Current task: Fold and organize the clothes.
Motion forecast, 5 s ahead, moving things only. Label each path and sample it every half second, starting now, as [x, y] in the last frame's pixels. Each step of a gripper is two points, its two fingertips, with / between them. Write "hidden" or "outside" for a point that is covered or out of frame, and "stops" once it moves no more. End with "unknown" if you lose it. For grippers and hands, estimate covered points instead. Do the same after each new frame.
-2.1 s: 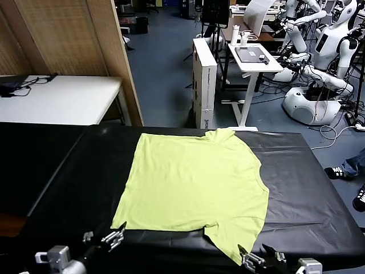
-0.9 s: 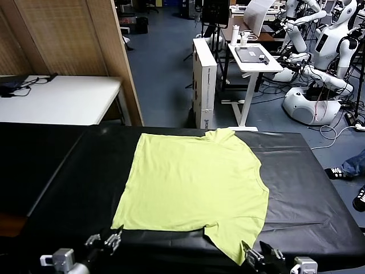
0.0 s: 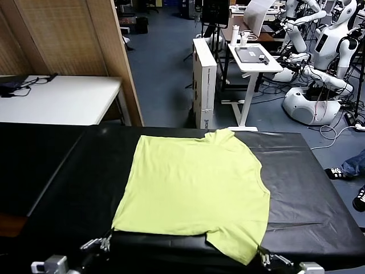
lime green T-shirt: [196, 188] [196, 186] [197, 176] [197, 169] [197, 168] [197, 168] [197, 168] [196, 169] [196, 169] [193, 175] [188, 188]
robot's left gripper: [115, 229]/[117, 229] [114, 206]/[117, 205] [123, 184]/[125, 184] [125, 175]/[127, 175] [130, 168]/[132, 168] [125, 170]/[136, 169] [118, 189]/[138, 188] [120, 194]/[140, 192] [130, 194]/[135, 193] [120, 198]/[122, 198] [107, 217]/[110, 217]
robot's right gripper: [254, 240]/[252, 240] [253, 201]/[251, 201] [256, 171]/[254, 171] [250, 168]/[248, 168] [249, 168]/[247, 169] [257, 170]/[239, 173] [272, 188]/[251, 193] [271, 195]/[253, 200] [263, 199]/[261, 199] [264, 215]/[262, 215] [259, 225]/[256, 225]

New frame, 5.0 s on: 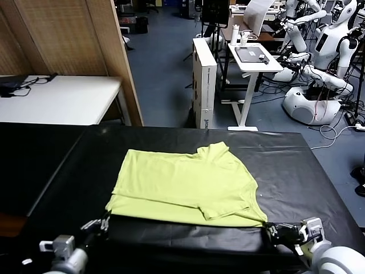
lime green T-shirt: [188, 188] [185, 190] [182, 193] [182, 193] [182, 193] [182, 193] [182, 193] [182, 193] [182, 192] [181, 194] [180, 200]
robot's left gripper: [107, 217]/[110, 217] [86, 223]/[112, 221] [100, 188]/[122, 186] [113, 158]/[132, 156] [119, 149]/[137, 147] [117, 150]/[135, 148] [123, 153]/[134, 152] [127, 153]/[129, 153] [122, 151]/[124, 151] [117, 160]/[119, 160] [109, 180]/[111, 180]
robot's right gripper: [259, 225]/[256, 225] [265, 213]/[242, 221] [263, 170]/[242, 175] [251, 151]/[232, 154] [238, 148]/[221, 150] [232, 151]/[216, 153] [226, 153]/[218, 154] [222, 150]/[220, 150] [223, 147]/[221, 148] [233, 159]/[231, 159] [237, 193]/[236, 194]

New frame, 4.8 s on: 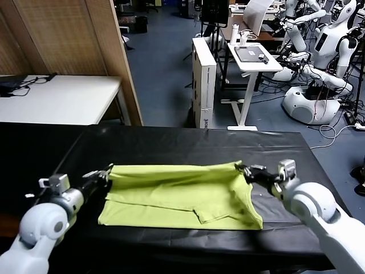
lime green T-shirt: [180, 197] [180, 205] [180, 205] [180, 206] [180, 206] [180, 206] [180, 205] stops
robot's left gripper: [111, 170]/[113, 170] [110, 196]/[112, 196] [102, 206]/[114, 206] [97, 188]/[119, 185] [106, 182]/[126, 179] [106, 187]/[126, 183] [114, 184]/[116, 183] [112, 181]/[114, 181] [95, 186]/[115, 182] [95, 195]/[112, 191] [99, 203]/[116, 199]
robot's right gripper: [236, 183]/[235, 184] [240, 198]/[238, 198] [243, 192]/[228, 201] [251, 177]/[231, 184] [249, 174]/[229, 178] [248, 178]/[229, 182] [240, 178]/[238, 178] [240, 177]/[237, 177] [251, 165]/[231, 170] [263, 159]/[243, 163] [271, 158]/[250, 162]

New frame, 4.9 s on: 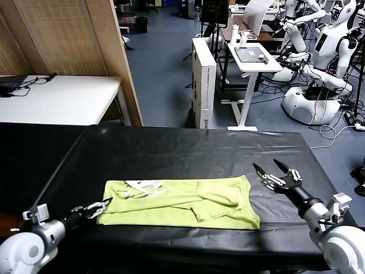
lime green T-shirt: [179, 203] [177, 203] [174, 203] [172, 203] [150, 201] [170, 200] [180, 201] stops
robot's left gripper: [98, 202]/[115, 198] [107, 206]/[123, 202] [113, 204]/[122, 202] [105, 197]/[108, 196] [91, 187]/[94, 187] [155, 186]/[158, 186] [195, 193]/[197, 194] [205, 198]/[207, 198] [198, 200]/[214, 202] [163, 189]/[182, 191] [150, 190]/[168, 190]
robot's right gripper: [271, 159]/[250, 162] [269, 158]/[248, 161] [266, 158]/[245, 162] [269, 158]/[248, 161] [268, 162]/[247, 165] [270, 178]/[247, 183] [276, 183]/[252, 187] [273, 186]/[249, 190] [253, 191]/[231, 200] [220, 207]/[203, 227] [212, 211]/[202, 227]

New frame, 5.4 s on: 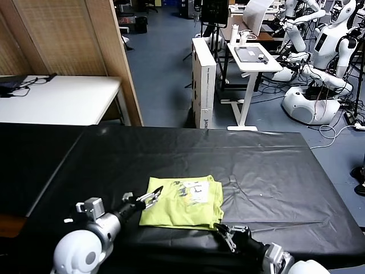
lime green T-shirt: [182, 203] [182, 203] [182, 203] [182, 203] [182, 203] [173, 204] [126, 196] [94, 186] [114, 189] [135, 196] [137, 197]
robot's left gripper: [146, 188]/[165, 188] [141, 182]/[160, 183] [142, 190]/[160, 189] [144, 194]/[161, 192] [146, 197]/[162, 193] [154, 197]/[156, 196] [110, 185]/[112, 184] [61, 159]/[64, 158] [135, 176]/[138, 175] [157, 187]/[173, 189] [135, 176]/[157, 180]
robot's right gripper: [212, 222]/[210, 225] [223, 205]/[206, 225] [229, 194]/[209, 209] [231, 189]/[211, 204] [231, 188]/[211, 203] [232, 188]/[212, 202] [238, 187]/[217, 198] [237, 190]/[217, 200] [237, 191]/[216, 201] [224, 194]/[204, 200] [194, 200]/[174, 204]

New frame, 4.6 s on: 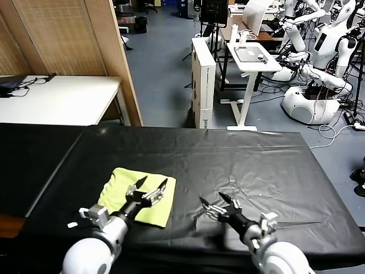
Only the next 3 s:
lime green T-shirt: [137, 197] [137, 197] [137, 197] [151, 197] [171, 196] stops
robot's left gripper: [152, 182]/[172, 185] [134, 177]/[156, 180] [128, 176]/[150, 179] [117, 175]/[139, 176] [105, 173]/[128, 171] [95, 175]/[118, 173] [87, 186]/[112, 184]
robot's right gripper: [219, 194]/[200, 199] [187, 202]/[167, 206] [172, 205]/[158, 208] [177, 204]/[175, 205] [208, 193]/[203, 194] [229, 186]/[208, 192] [250, 173]/[227, 180]

